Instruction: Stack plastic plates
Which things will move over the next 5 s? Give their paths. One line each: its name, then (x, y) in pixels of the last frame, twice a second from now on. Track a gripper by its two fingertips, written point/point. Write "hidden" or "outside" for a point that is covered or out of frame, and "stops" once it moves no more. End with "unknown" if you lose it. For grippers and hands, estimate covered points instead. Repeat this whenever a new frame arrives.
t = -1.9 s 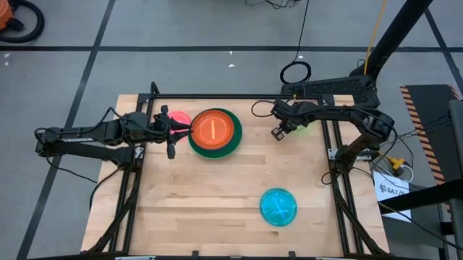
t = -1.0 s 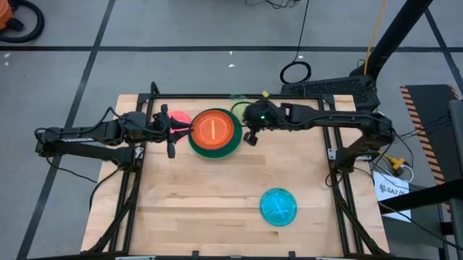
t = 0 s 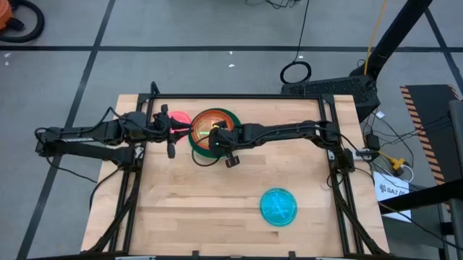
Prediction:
robot's left gripper: (193, 126)/(194, 130) (193, 126)/(194, 130) (193, 126)/(194, 130) (193, 126)/(194, 130) (192, 127)/(193, 131) (192, 127)/(193, 131) (192, 128)/(193, 132) (191, 131)/(192, 135) (195, 137)/(196, 140) (172, 130)/(173, 133) (171, 133)/(172, 136)
robot's right gripper: (217, 145)/(217, 144) (218, 144)/(217, 141) (218, 144)/(217, 135) (218, 144)/(218, 135) (212, 160)/(210, 153) (212, 149)/(212, 149) (217, 153)/(217, 153) (233, 166)/(233, 166) (240, 152)/(240, 152) (247, 140)/(247, 140) (248, 141)/(248, 141)

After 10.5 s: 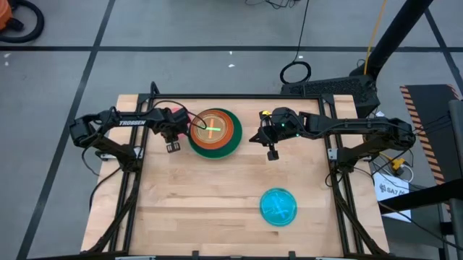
translucent pink plate: (175, 122) (175, 122) (173, 120) (178, 119) (190, 121) (203, 126) (209, 129) stops
robot's left gripper: (172, 134)/(173, 137) (173, 136)/(173, 136) (171, 134)/(171, 134) (175, 124)/(175, 124) (197, 127)/(197, 127) (206, 138)/(206, 138) (206, 134)/(206, 136) (210, 140)/(210, 142) (209, 153)/(209, 155) (201, 135)/(201, 138) (196, 138)/(196, 140)
robot's right gripper: (249, 140)/(249, 140) (249, 140)/(249, 140) (249, 140)/(249, 140) (249, 140)/(249, 140) (249, 140)/(249, 140) (249, 140)/(249, 140) (249, 140)/(249, 140) (254, 144)/(254, 144) (266, 171)/(266, 170) (296, 185)/(296, 185) (290, 191)/(294, 188)

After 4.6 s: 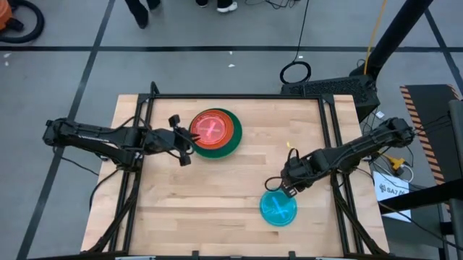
translucent blue plate: (279, 207) (279, 207) (279, 207) (278, 207) (278, 207) (274, 207) (271, 207) (258, 197) (230, 164) (210, 124) (208, 124)
robot's left gripper: (200, 135)/(200, 138) (196, 138)/(196, 140) (196, 138)/(196, 140) (196, 138)/(196, 140) (196, 138)/(196, 140) (196, 138)/(196, 140) (196, 138)/(196, 140) (195, 138)/(196, 141) (182, 128)/(183, 131) (174, 125)/(175, 127) (174, 125)/(175, 127)
robot's right gripper: (297, 187)/(298, 186) (289, 192)/(293, 188) (287, 191)/(288, 187) (283, 192)/(284, 188) (280, 193)/(281, 190) (281, 192)/(281, 191) (276, 191)/(276, 191) (264, 183)/(264, 182) (241, 152)/(241, 151) (224, 107)/(225, 107) (220, 115)/(220, 115)

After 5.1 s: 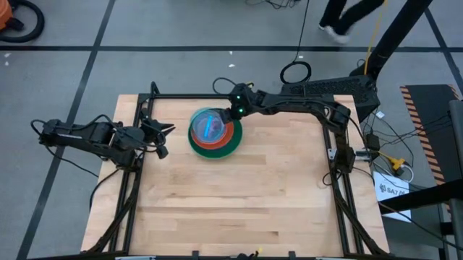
dark green plate: (215, 134) (215, 134) (215, 134) (215, 134) (215, 134) (215, 134) (215, 134) (218, 133) (224, 131) (228, 131) (230, 131)
orange plate: (212, 129) (212, 129) (212, 129) (212, 129) (212, 129) (212, 129) (212, 129) (214, 129) (219, 129) (223, 129) (225, 129)
translucent blue plate: (208, 126) (209, 127) (210, 129) (211, 129) (211, 129) (211, 129) (211, 129) (212, 129) (216, 129) (220, 128) (222, 128)
robot's left gripper: (174, 125)/(175, 127) (174, 125)/(175, 127) (174, 125)/(175, 127) (175, 128)/(176, 131) (176, 134)/(176, 137) (180, 137)/(181, 139) (190, 140)/(191, 142) (184, 142)/(185, 143) (197, 135)/(198, 136) (204, 136)/(205, 138) (192, 138)/(193, 141)
robot's right gripper: (221, 117)/(221, 117) (221, 118)/(222, 118) (220, 117)/(223, 116) (215, 123)/(217, 119) (233, 145)/(233, 140) (262, 148)/(262, 142) (266, 149)/(266, 143) (266, 147)/(266, 142) (266, 148)/(267, 142) (268, 149)/(268, 143) (279, 149)/(279, 143)

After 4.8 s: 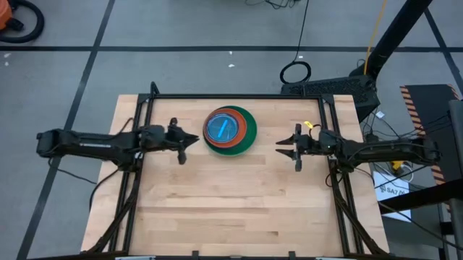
robot's left gripper: (199, 138)/(200, 140) (184, 139)/(184, 141) (180, 142)/(180, 144) stops
robot's right gripper: (275, 149)/(275, 143) (284, 146)/(285, 140) (287, 142)/(288, 137) stops

